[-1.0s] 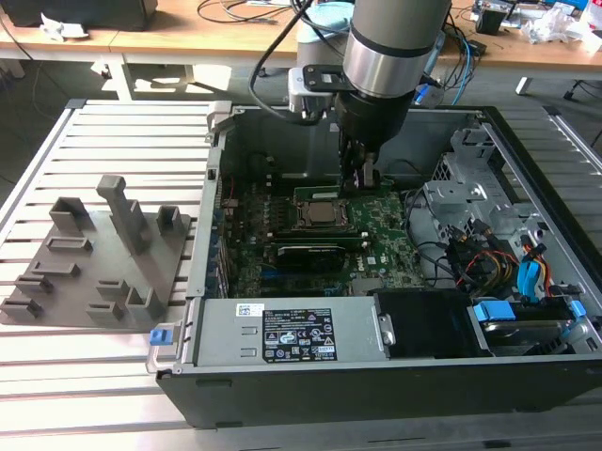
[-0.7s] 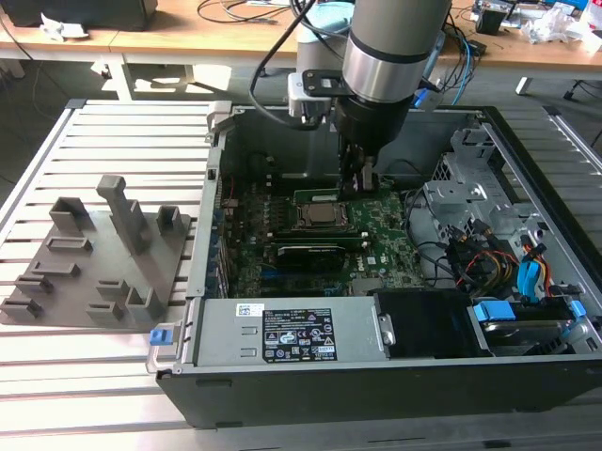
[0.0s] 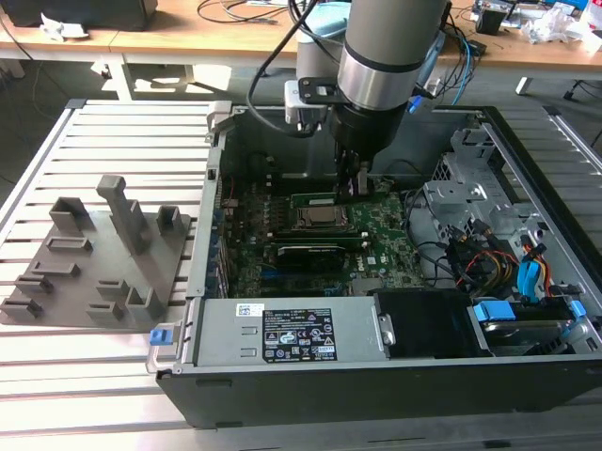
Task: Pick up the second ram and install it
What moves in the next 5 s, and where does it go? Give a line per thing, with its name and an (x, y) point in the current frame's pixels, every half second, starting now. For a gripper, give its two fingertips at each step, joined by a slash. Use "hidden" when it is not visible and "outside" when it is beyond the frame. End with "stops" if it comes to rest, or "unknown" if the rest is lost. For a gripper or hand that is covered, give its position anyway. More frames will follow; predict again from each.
green RAM stick: (339, 200) (335, 203) (335, 205) (334, 207) (333, 210) (331, 213) (328, 218) (326, 221) (322, 226) (320, 230) (319, 231)
gripper: (338, 207)/(339, 209) (336, 210)/(336, 212) (335, 211)/(335, 213) (335, 213)/(335, 216) (334, 216)/(334, 219) (333, 220)/(334, 222) (329, 225)/(329, 227) (326, 227)/(326, 229) (321, 233)/(321, 236) stops

